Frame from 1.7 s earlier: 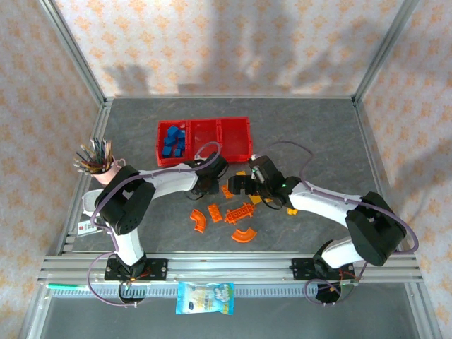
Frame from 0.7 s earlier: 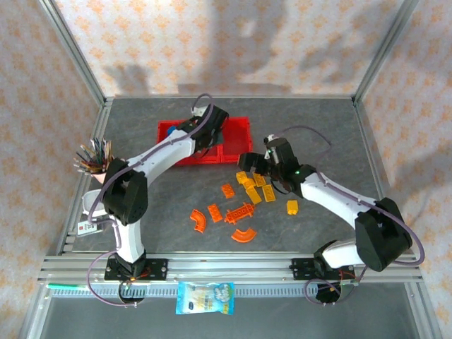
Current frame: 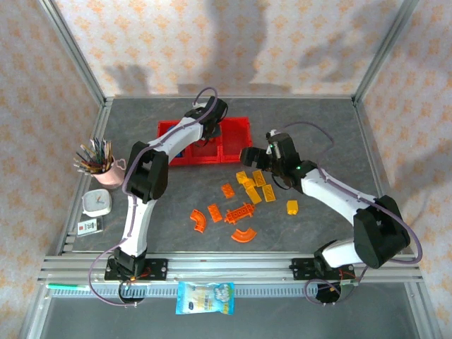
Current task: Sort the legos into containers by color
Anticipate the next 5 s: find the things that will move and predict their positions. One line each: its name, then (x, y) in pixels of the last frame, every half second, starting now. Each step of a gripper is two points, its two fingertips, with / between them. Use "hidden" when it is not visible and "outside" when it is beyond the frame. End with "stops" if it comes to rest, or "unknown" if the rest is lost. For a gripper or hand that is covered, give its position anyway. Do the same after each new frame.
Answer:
rectangular orange brick: (227, 191) (227, 191) (227, 191) (227, 191) hidden hidden hidden hidden (200, 142) stops
robot's left gripper: (199, 133)/(210, 130) (197, 144)/(209, 141) (211, 180)/(227, 176) (217, 192)/(233, 188) (219, 191)/(229, 189) (220, 184)/(228, 182) (204, 140)/(211, 137) (196, 132)/(206, 130) (193, 131)/(204, 128) (190, 166)/(202, 163) (186, 213)/(200, 207)
robot's right gripper: (244, 154)/(266, 158) (246, 159)/(267, 162) (252, 180)/(273, 183) (253, 177)/(274, 182) (253, 177)/(274, 182) (251, 174)/(272, 177) (246, 163)/(267, 166) (244, 162)/(265, 166) (243, 161)/(264, 164) (242, 173)/(262, 175) (236, 198)/(256, 197)

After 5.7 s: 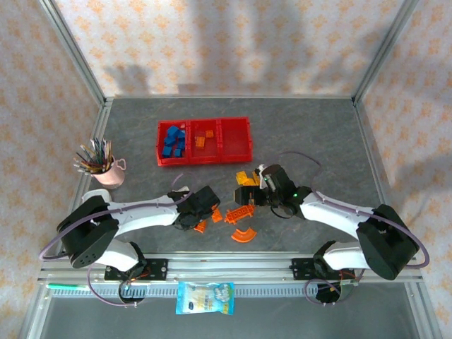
curved orange piece: (198, 220) (198, 221) (196, 221) (196, 195) (199, 172) (203, 150) (206, 136) stops
flat orange plate: (215, 213) (215, 213) (215, 213) (215, 213) (215, 213) (215, 213) (215, 213) (215, 213) (215, 213) (214, 213) (213, 199)
robot's left gripper: (190, 219)/(205, 210) (190, 219)/(201, 213) (192, 216)/(199, 212) (192, 190)/(198, 186) (191, 137)/(196, 134) (196, 130)/(205, 126) (189, 138)/(202, 133) (193, 199)/(209, 192) (206, 212)/(220, 205) (209, 211)/(218, 207) (211, 209)/(217, 207)
robot's right gripper: (237, 195)/(257, 195) (237, 195)/(258, 195) (237, 195)/(257, 194) (233, 183)/(254, 183) (239, 163)/(259, 166) (239, 162)/(260, 166) (241, 169)/(262, 170) (239, 198)/(260, 197) (240, 196)/(261, 195) stops

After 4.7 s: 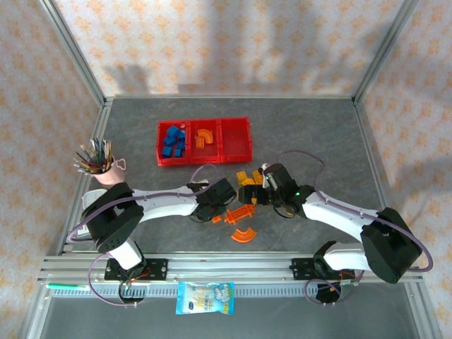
flat orange plate: (214, 214) (213, 190) (211, 165) (208, 138) (209, 145) hidden (209, 145) stops
robot's left gripper: (209, 211)/(217, 208) (213, 203)/(218, 201) (206, 153)/(212, 151) (200, 130)/(207, 128) (193, 131)/(206, 129) (209, 164)/(224, 165) (232, 193)/(245, 201) (240, 202)/(251, 212) (238, 203)/(249, 213) (237, 206)/(248, 216) (235, 206)/(246, 217)
robot's right gripper: (241, 194)/(262, 194) (241, 189)/(262, 189) (245, 163)/(266, 166) (248, 155)/(270, 161) (249, 157)/(271, 163) (257, 174)/(279, 179) (264, 194)/(286, 201) stops

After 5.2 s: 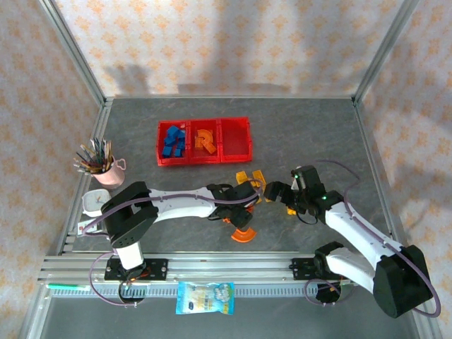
long orange chassis piece: (238, 214) (237, 214) (224, 194) (208, 158) (207, 142) (205, 143) stops
robot's left gripper: (234, 207)/(245, 218) (235, 210)/(241, 215) (227, 196)/(233, 200) (204, 140)/(210, 139) (199, 133)/(209, 132) (196, 137)/(209, 136) (220, 183)/(236, 190) (240, 215)/(254, 229) (245, 223)/(258, 238) (247, 225)/(254, 234) (246, 222)/(252, 228)
robot's right gripper: (267, 193)/(287, 201) (267, 192)/(287, 201) (261, 183)/(281, 190) (253, 163)/(272, 169) (252, 162)/(271, 168) (255, 165)/(275, 171) (265, 188)/(285, 196) (270, 194)/(290, 204) stops

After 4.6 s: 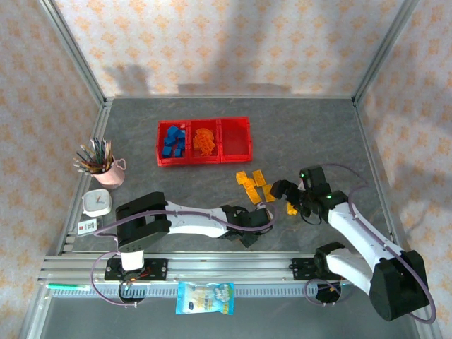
square yellow brick: (242, 177) (242, 177) (242, 177) (242, 177) (242, 177) (242, 177) (242, 177) (242, 177) (242, 177) hidden (234, 143)
robot's left gripper: (248, 226)/(254, 233) (244, 216)/(250, 221) (217, 163)/(224, 165) (202, 129)/(210, 127) (196, 126)/(210, 123) (220, 167)/(236, 164) (231, 175)/(248, 170) (233, 174)/(244, 171) (233, 172)/(240, 171) (233, 140)/(239, 139) (224, 133)/(235, 132)
robot's right gripper: (274, 192)/(293, 204) (270, 192)/(288, 202) (251, 177)/(269, 182) (245, 161)/(264, 165) (247, 160)/(267, 164) (262, 171)/(283, 178) (265, 171)/(285, 179) (265, 172)/(284, 180) (264, 172)/(284, 180) (262, 162)/(281, 170) (261, 157)/(280, 165)

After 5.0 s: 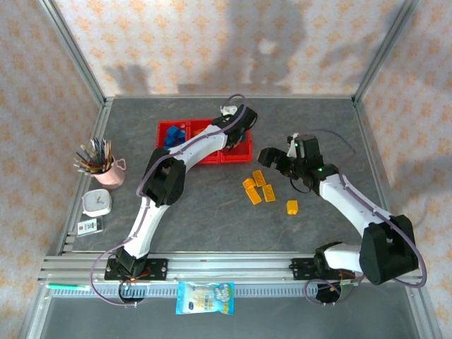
small yellow brick: (249, 184) (249, 184) hidden hidden hidden hidden hidden hidden (240, 148) hidden (240, 148)
robot's left gripper: (225, 133)/(235, 132) (222, 139)/(236, 137) (236, 174)/(253, 168) (240, 186)/(256, 182) (240, 184)/(253, 180) (243, 181)/(252, 179) (236, 179)/(244, 176) (226, 138)/(233, 134) (226, 134)/(238, 131) (229, 149)/(246, 145) (243, 172)/(261, 166)
robot's right gripper: (261, 157)/(280, 165) (264, 162)/(283, 170) (269, 176)/(288, 186) (274, 175)/(293, 186) (274, 175)/(293, 186) (274, 175)/(293, 186) (272, 173)/(290, 183) (268, 161)/(286, 170) (268, 159)/(286, 168) (269, 165)/(287, 174) (274, 176)/(293, 186)

